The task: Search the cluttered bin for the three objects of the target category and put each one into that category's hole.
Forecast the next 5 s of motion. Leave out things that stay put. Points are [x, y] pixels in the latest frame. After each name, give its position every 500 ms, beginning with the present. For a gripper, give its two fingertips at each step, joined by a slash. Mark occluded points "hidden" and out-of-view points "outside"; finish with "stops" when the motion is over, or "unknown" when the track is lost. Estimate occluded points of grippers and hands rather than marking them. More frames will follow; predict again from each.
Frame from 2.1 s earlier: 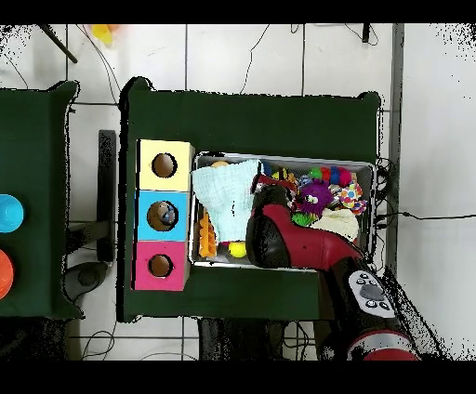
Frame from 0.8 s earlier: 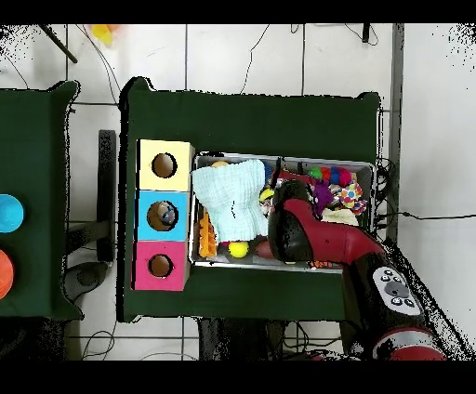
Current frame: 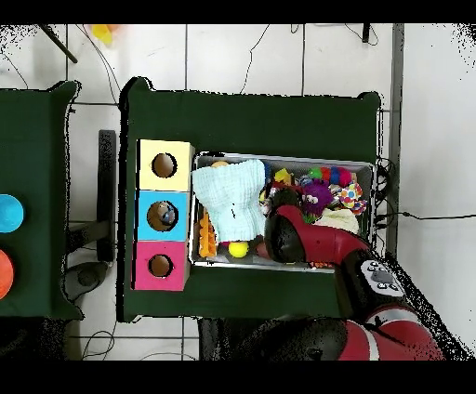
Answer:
purple spiky toy: [317, 196] [318, 196] [321, 195] [322, 195] [325, 194] [326, 193] [326, 192] [325, 191] [322, 190] [317, 191] [316, 192]
tan plush animal: [288, 180] [289, 180] [291, 181] [291, 182] [291, 183] [291, 183] [290, 183] [291, 182] [289, 182] [284, 185] [278, 188]
gripper: [279, 172]/[292, 174] [286, 174]/[299, 177] [293, 174]/[307, 177] [299, 176]/[313, 179] [304, 181]/[317, 184] [306, 180]/[319, 184] [304, 178]/[317, 182] [310, 178]/[312, 179] [307, 179]/[309, 179] [300, 183]/[302, 183] [296, 187]/[298, 187]

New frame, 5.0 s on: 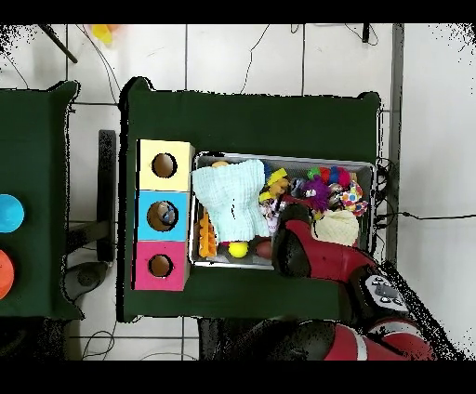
black and white striped plush animal: [299, 190] [291, 194] [283, 203] [272, 219] [254, 233] [241, 240] [227, 243] [218, 243] [211, 240] [204, 237] [197, 237]
tan plush animal: [278, 187] [273, 190] [270, 193] stops
gripper: [296, 186]/[298, 187] [291, 190]/[293, 190] [283, 200]/[285, 201] [267, 221]/[269, 222] [254, 231]/[256, 232] [244, 237]/[246, 238] [229, 240]/[231, 241] [223, 239]/[225, 240] [211, 237]/[213, 238] [205, 235]/[207, 236] [193, 235]/[195, 236]

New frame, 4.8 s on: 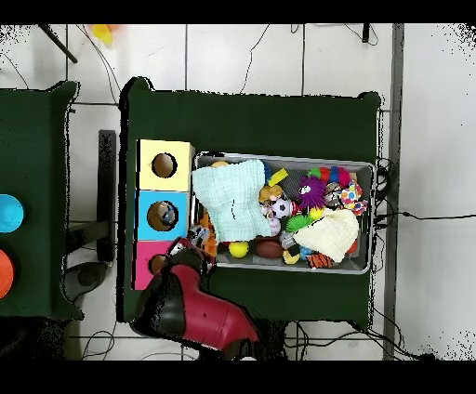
black and white striped plush animal: [199, 236] [194, 238] [190, 239] [205, 243] [220, 247] [219, 248] [214, 239] [206, 221] [190, 209] [177, 201] [179, 197]
gripper: [199, 235]/[201, 236] [192, 235]/[194, 237] [190, 236]/[192, 237] [204, 240]/[206, 242] [225, 245]/[226, 247] [221, 248]/[223, 250] [215, 242]/[217, 243] [210, 217]/[212, 218] [191, 205]/[193, 206] [176, 198]/[179, 199] [180, 192]/[183, 193]

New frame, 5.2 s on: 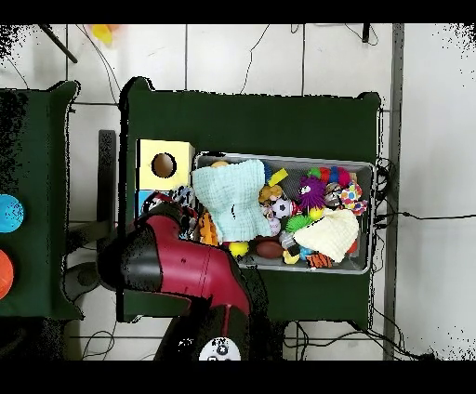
black and white striped plush animal: [182, 198] [184, 200] [158, 202] [155, 204] [161, 202] [164, 204] [162, 211] [162, 214] stops
gripper: [183, 193]/[185, 195] [184, 197]/[186, 198] [161, 199]/[163, 201] [148, 203]/[150, 204] [165, 197]/[167, 199] [165, 201]/[167, 203] [168, 212]/[170, 213] [165, 213]/[178, 222] [165, 222]/[178, 231] [163, 222]/[176, 231] [168, 217]/[181, 227]

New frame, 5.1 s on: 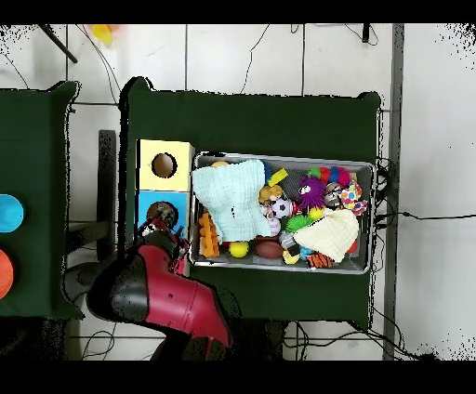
gripper: [171, 215]/[184, 225] [191, 202]/[204, 212] [211, 186]/[224, 196] [227, 174]/[240, 184] [218, 167]/[231, 176] [212, 161]/[226, 170] [213, 159]/[226, 168] [223, 160]/[236, 168] [231, 165]/[244, 173] [234, 166]/[248, 174] [229, 165]/[242, 172]

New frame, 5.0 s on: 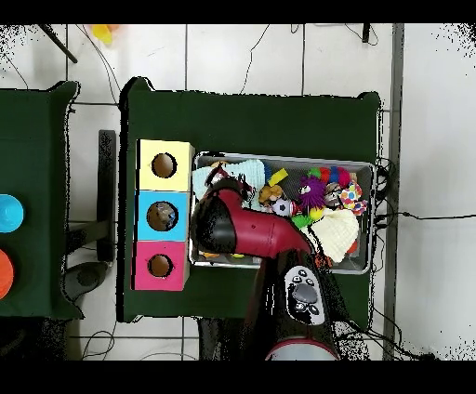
light blue cloth: [232, 199] [232, 199] [232, 199] [234, 199] [236, 199] [239, 201] [240, 202] [240, 202] [241, 204] [246, 213] [247, 221]
gripper: [230, 165]/[243, 173] [228, 169]/[241, 176] [228, 178]/[240, 185] [239, 182]/[252, 189] [248, 183]/[260, 190] [254, 189]/[266, 196] [252, 190]/[264, 196] [258, 192]/[258, 192] [257, 193]/[257, 193] [259, 208]/[259, 208] [259, 220]/[262, 222]

